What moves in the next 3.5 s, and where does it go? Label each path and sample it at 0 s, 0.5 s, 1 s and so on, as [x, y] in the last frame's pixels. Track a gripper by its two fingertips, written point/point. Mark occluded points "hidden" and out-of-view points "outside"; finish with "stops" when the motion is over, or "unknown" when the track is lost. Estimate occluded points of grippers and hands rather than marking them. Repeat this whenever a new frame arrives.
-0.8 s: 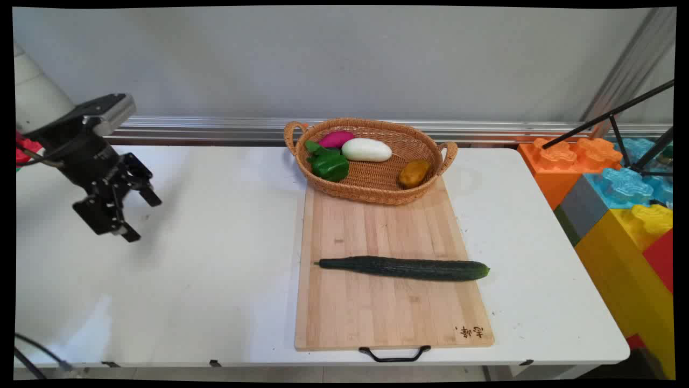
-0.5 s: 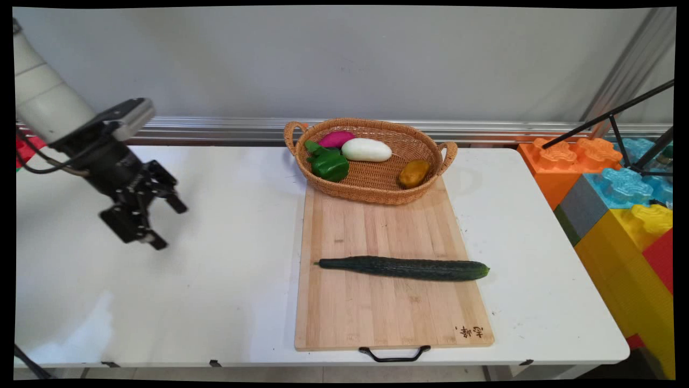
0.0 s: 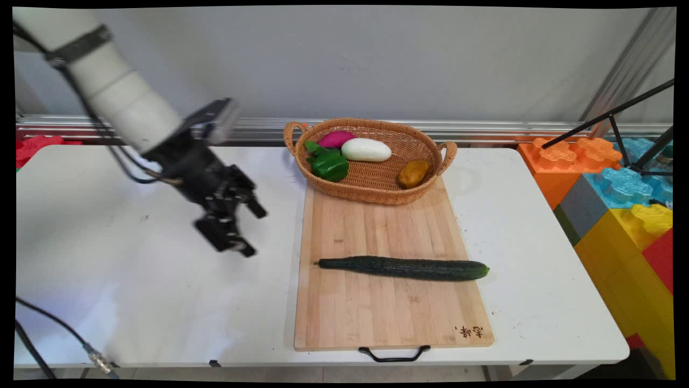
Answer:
green cucumber: [404, 268] [404, 268] [404, 268] [404, 268] [404, 267] [414, 258] [433, 227] [439, 176]
gripper: [251, 253]/[263, 214] [350, 261]/[347, 221] [386, 271]/[380, 232] [406, 281]/[401, 245] [418, 280]/[415, 257] [428, 268]/[425, 252] [448, 237]/[444, 221] [454, 185]/[449, 170]

